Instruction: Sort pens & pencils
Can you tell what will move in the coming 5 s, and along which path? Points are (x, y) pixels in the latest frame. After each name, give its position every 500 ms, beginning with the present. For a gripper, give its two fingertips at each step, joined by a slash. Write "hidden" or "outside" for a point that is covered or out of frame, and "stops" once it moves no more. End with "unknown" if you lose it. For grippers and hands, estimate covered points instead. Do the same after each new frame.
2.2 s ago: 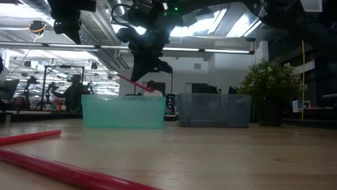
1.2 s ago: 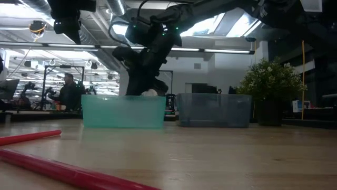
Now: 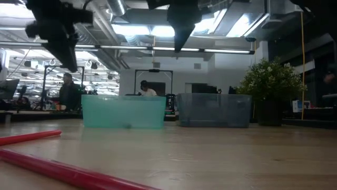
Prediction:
red pencil: (19, 139) (19, 139) (19, 139) (19, 139) (19, 139) (20, 139) (21, 139) (20, 139) (25, 132) (28, 89) (55, 70)
robot's left gripper: (76, 71)/(75, 72) (52, 74)/(50, 71) (35, 104)/(40, 98) (22, 120)/(31, 118) (27, 118)/(38, 116) (21, 135)/(32, 133) (7, 146)/(20, 145) (10, 148)/(13, 148) (24, 147)/(26, 147) (41, 86)/(43, 86) (76, 69)/(77, 69)
robot's right gripper: (177, 52)/(178, 50) (181, 35)/(181, 32) (208, 4)/(211, 3) outside outside outside outside outside outside stops

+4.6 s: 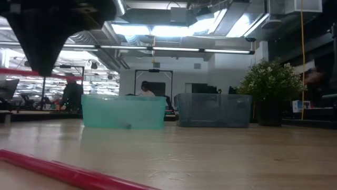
red pencil: (28, 73) (62, 69) (107, 77) (126, 89) hidden hidden hidden hidden hidden hidden hidden
robot's left gripper: (41, 75)/(42, 75) (86, 71)/(87, 72) (118, 78)/(119, 78) (137, 88)/(137, 88) (143, 108)/(143, 108) (144, 109)/(147, 109) (137, 93)/(141, 93) (121, 54)/(122, 52) (71, 33)/(58, 23) (42, 82)/(14, 76) (47, 107)/(15, 101)

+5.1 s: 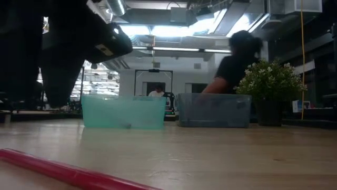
red pencil with white lettering: (76, 176) (76, 176) (76, 176) (111, 176) (113, 171) (118, 158) (124, 145) (125, 134) (127, 121) (128, 125) (129, 127)
robot's left gripper: (53, 104)/(22, 97) (39, 146)/outside (42, 158)/(3, 159) (53, 161)/(21, 163) (58, 164)/(41, 166) (80, 159)/(78, 160) (91, 152)/(91, 152) (91, 145)/(91, 145) (103, 112)/(103, 112) (103, 105)/(103, 105) (117, 105)/(116, 107)

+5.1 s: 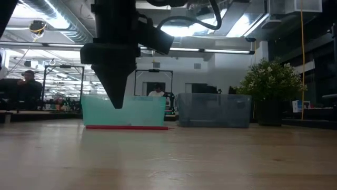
robot's left gripper: (118, 103)/(117, 106) (94, 115)/(92, 119) (81, 52)/(79, 50) (68, 89)/(66, 91) (84, 112)/(83, 113) (107, 113)/(106, 114) (110, 125)/(110, 127) (112, 125)/(112, 127) (113, 131)/(113, 132) (126, 121)/(126, 123) (130, 122)/(129, 123)

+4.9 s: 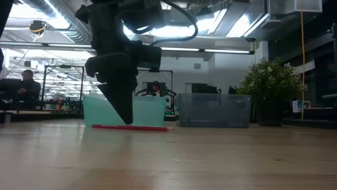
robot's left gripper: (131, 122)/(129, 123) (133, 121)/(132, 122) (141, 123)/(140, 123) (140, 129)/(139, 131) (157, 114)/(157, 114) (99, 99)/(97, 101) (94, 52)/(94, 53) (90, 63)/(90, 64) stops
robot's right gripper: outside outside outside outside outside (202, 19)/(202, 21) (185, 68)/(184, 70) (164, 109)/(163, 110) (172, 114)/(171, 115) (173, 112)/(173, 111) (166, 130)/(166, 128)

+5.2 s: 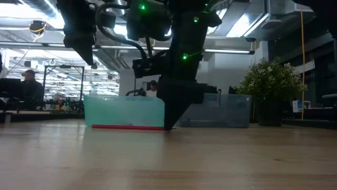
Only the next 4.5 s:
robot's right gripper: (166, 129)/(166, 127) (169, 119)/(169, 118) (172, 124)/(172, 122) (165, 126)/(165, 124) (165, 130)/(165, 128) (162, 119)/(162, 117) (157, 114)/(157, 113) (153, 120)/(153, 118) (152, 124)/(152, 123) (175, 127)/(174, 125)

